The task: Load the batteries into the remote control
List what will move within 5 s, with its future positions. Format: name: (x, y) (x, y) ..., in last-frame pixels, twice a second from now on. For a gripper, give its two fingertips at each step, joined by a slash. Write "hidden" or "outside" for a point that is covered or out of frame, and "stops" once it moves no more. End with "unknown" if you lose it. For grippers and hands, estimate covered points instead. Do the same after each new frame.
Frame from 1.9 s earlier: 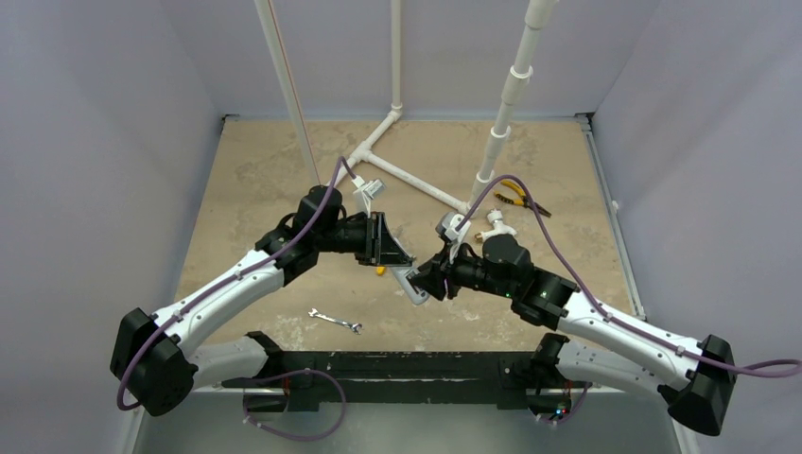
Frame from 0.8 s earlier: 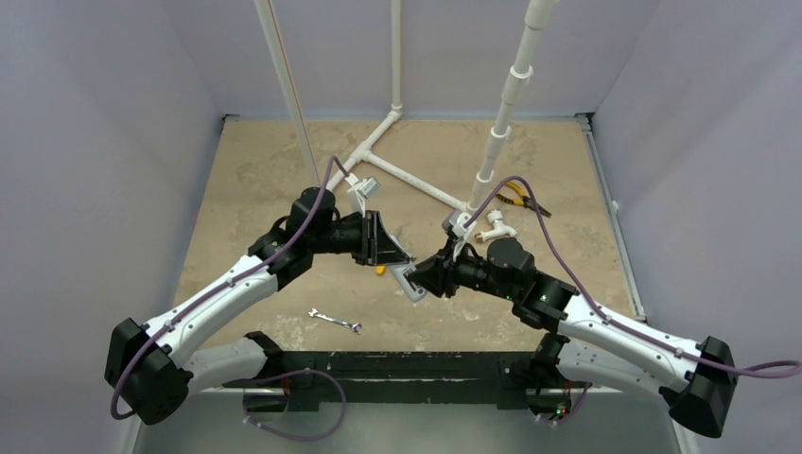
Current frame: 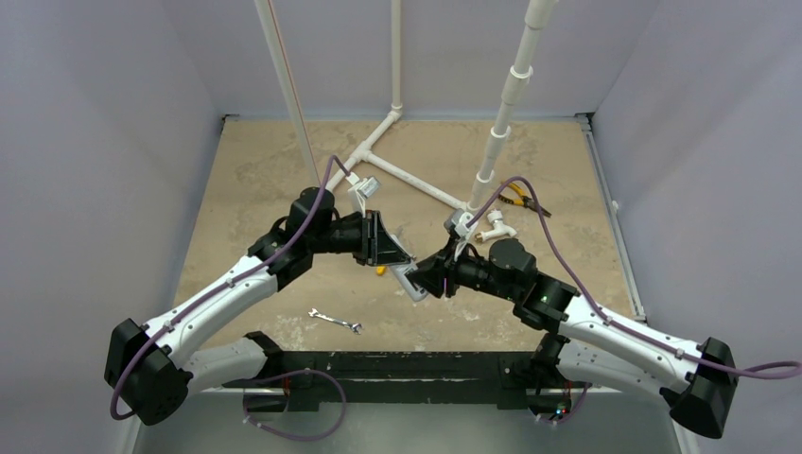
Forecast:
white remote control: (405, 267) (405, 267) (405, 267) (405, 267) (392, 259) (367, 248) (363, 250) stops
small black battery: (412, 282) (412, 282) (412, 282) (412, 282) (401, 272) (377, 259) (373, 262) stops
robot's left gripper: (406, 257)/(410, 258) (407, 257)/(410, 258) (407, 257)/(410, 258) (406, 257)/(410, 258) (392, 245)/(395, 245) (365, 237)/(368, 237) (360, 239)/(364, 240) stops
robot's right gripper: (408, 274)/(415, 265) (413, 271)/(421, 258) (412, 272)/(418, 263) (413, 268)/(417, 263) (444, 243)/(454, 239) (429, 257)/(445, 258) (401, 246)/(415, 251) (407, 258)/(420, 263) (409, 258)/(417, 262) (408, 256)/(418, 260) (415, 255)/(420, 257)

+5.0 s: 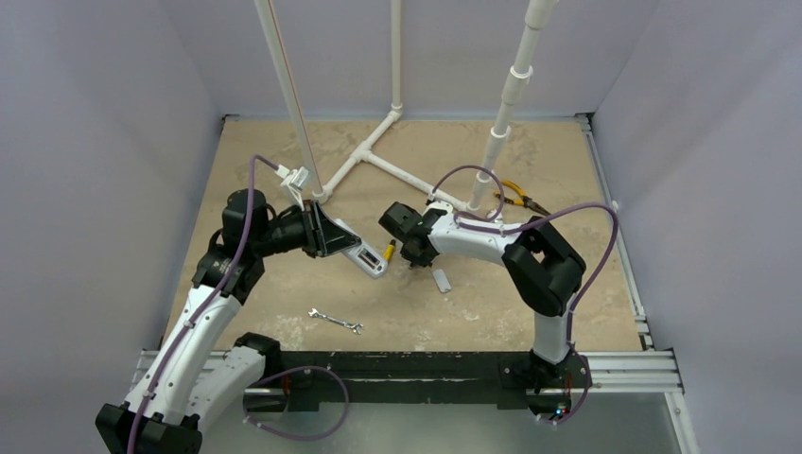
white remote control: (360, 248) (360, 248) (376, 261) (392, 274) (404, 286) (388, 260) (373, 251) (363, 256) (362, 257) (362, 257) (356, 253)
small black battery: (368, 260) (368, 260) (385, 273) (402, 288) (416, 302) (398, 273) (383, 262) (373, 267) (372, 268) (372, 268) (366, 263)
robot's left gripper: (356, 237)/(360, 238) (356, 237)/(359, 238) (367, 241)/(370, 244) (395, 266)/(395, 273) (413, 282)/(412, 291) (399, 257)/(402, 263) (372, 240)/(377, 244) (361, 245)/(366, 249) (361, 246)/(367, 250) (362, 246)/(367, 250) (354, 243)/(360, 246)
robot's right gripper: (415, 255)/(420, 257) (423, 258)/(426, 259) (436, 219)/(439, 219) (456, 226)/(459, 224) (450, 232)/(453, 230) (460, 224)/(463, 224) (457, 245)/(459, 247) (429, 253)/(431, 255) (411, 253)/(424, 263) (408, 240)/(425, 234) (421, 281)/(416, 258)

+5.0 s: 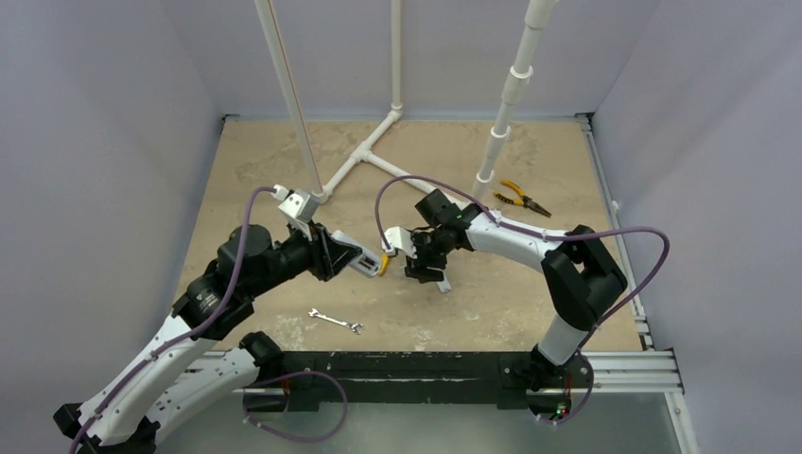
white remote control: (356, 253) (351, 252) (350, 252) (350, 252) (350, 252) (350, 253) (349, 253) (351, 250) (368, 246) (393, 256) (412, 262)
small black battery: (366, 263) (361, 262) (360, 262) (360, 262) (360, 262) (360, 263) (359, 263) (363, 261) (379, 257) (404, 268) (422, 275)
small black battery: hidden hidden (414, 265) (414, 265) (414, 265) (413, 263) (411, 261) (414, 241) (425, 209) (428, 232) (430, 252)
robot's left gripper: (355, 243)/(361, 247) (349, 241)/(355, 245) (348, 241)/(354, 245) (348, 241)/(354, 245) (348, 241)/(354, 244) (349, 243)/(355, 246) (349, 243)/(355, 247) (345, 239)/(351, 243) (372, 233)/(377, 236) (401, 238)/(405, 240) (410, 250)/(413, 250)
robot's right gripper: (420, 280)/(416, 258) (416, 274)/(409, 260) (416, 269)/(408, 255) (423, 266)/(416, 253) (422, 266)/(416, 255) (420, 267)/(413, 256) (415, 262)/(414, 260) (408, 243)/(408, 241) (438, 204)/(441, 203) (433, 234)/(435, 232) (434, 259)/(435, 257)

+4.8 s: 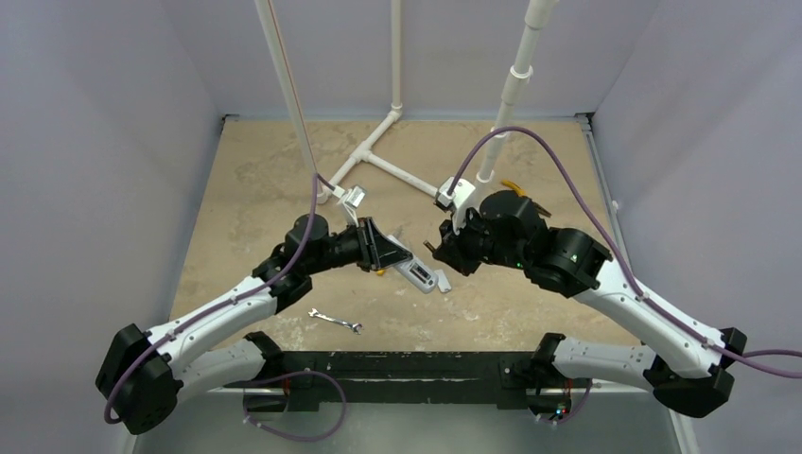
small black battery: (430, 247) (432, 264) (431, 268) (429, 269) (427, 269) (426, 270) hidden hidden hidden (431, 275) (429, 285)
robot's right gripper: (435, 251)/(437, 249) (433, 270)/(434, 268) (429, 272)/(431, 270) (430, 279)/(432, 277) (429, 280)/(431, 277) (428, 280)/(430, 277) (425, 281)/(430, 274) (423, 281)/(431, 271) (424, 275)/(433, 264) (440, 258)/(447, 243) (427, 270)/(429, 256)

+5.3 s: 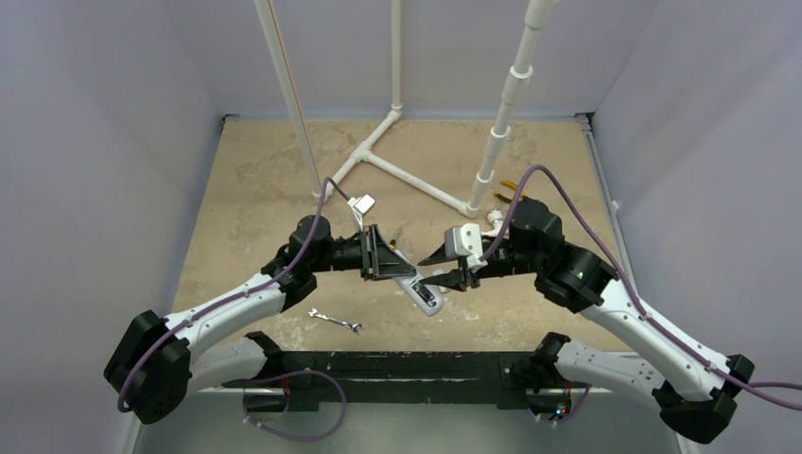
robot's right gripper: (420, 278)/(418, 263) (419, 281)/(415, 259) (435, 302)/(428, 274) (434, 312)/(423, 290) (430, 309)/(423, 294) (429, 307)/(421, 293) (430, 309)/(423, 296) (428, 305)/(423, 295) (427, 302)/(422, 291) (431, 304)/(422, 285) (431, 310)/(421, 293)

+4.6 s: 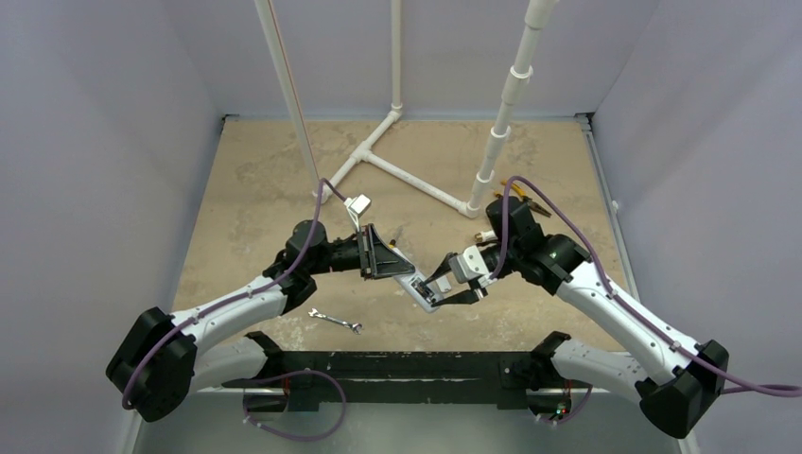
robot's right gripper: (431, 304)/(422, 285) (431, 310)/(421, 294) (431, 310)/(421, 295) (425, 305)/(416, 291) (424, 302)/(417, 292) (422, 299)/(415, 289) (415, 292)/(412, 286) (414, 286)/(411, 281) (414, 283)/(411, 278) (424, 291)/(417, 275) (436, 307)/(428, 291)

